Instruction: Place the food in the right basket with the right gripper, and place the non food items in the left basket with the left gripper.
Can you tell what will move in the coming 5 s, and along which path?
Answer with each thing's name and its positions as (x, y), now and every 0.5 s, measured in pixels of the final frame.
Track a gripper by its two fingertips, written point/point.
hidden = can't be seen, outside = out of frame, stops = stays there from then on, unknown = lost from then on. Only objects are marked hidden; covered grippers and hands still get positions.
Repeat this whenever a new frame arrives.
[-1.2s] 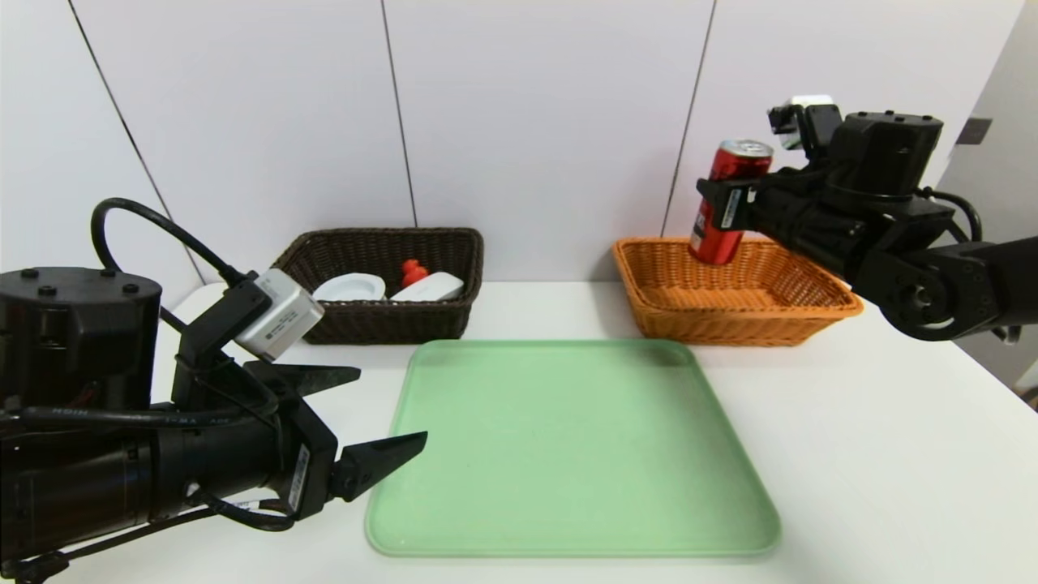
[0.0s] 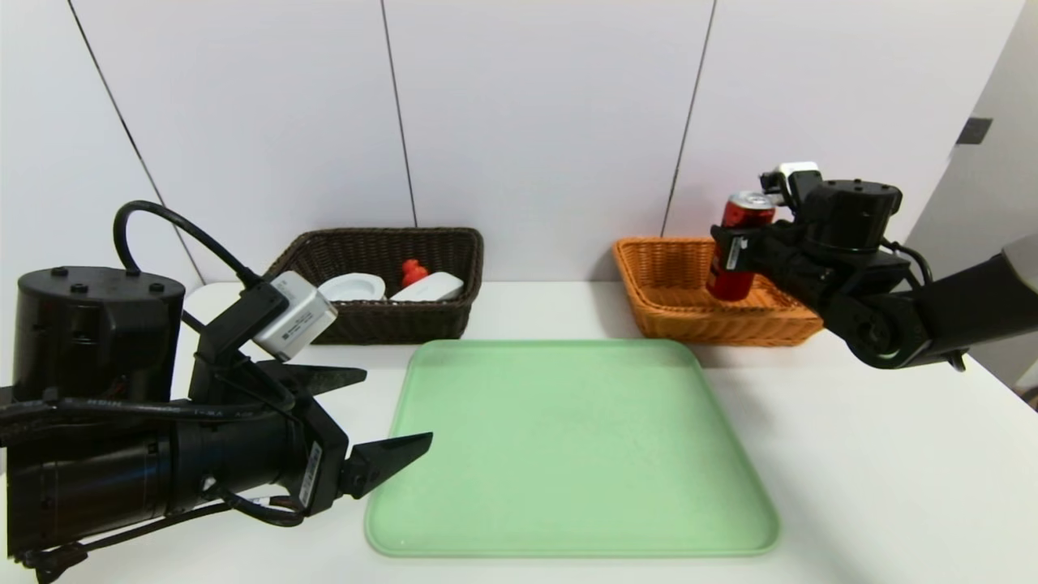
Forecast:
red soda can: (740, 247) (738, 248) (736, 258) (735, 266) stops
left gripper: (431, 436)/(367, 375) (433, 438)/(367, 376) (435, 438)/(368, 376) (433, 436)/(367, 375) (426, 427)/(358, 368) (418, 419)/(350, 362) (349, 388)/(262, 342) (265, 351)/(153, 319) (170, 355)/(37, 328) (69, 462)/(4, 432) outside
right gripper: (712, 232)/(743, 227) (710, 233)/(741, 229) (707, 240)/(742, 233) (705, 243)/(754, 232) (721, 243)/(768, 232) (736, 243)/(782, 232) outside outside outside outside outside

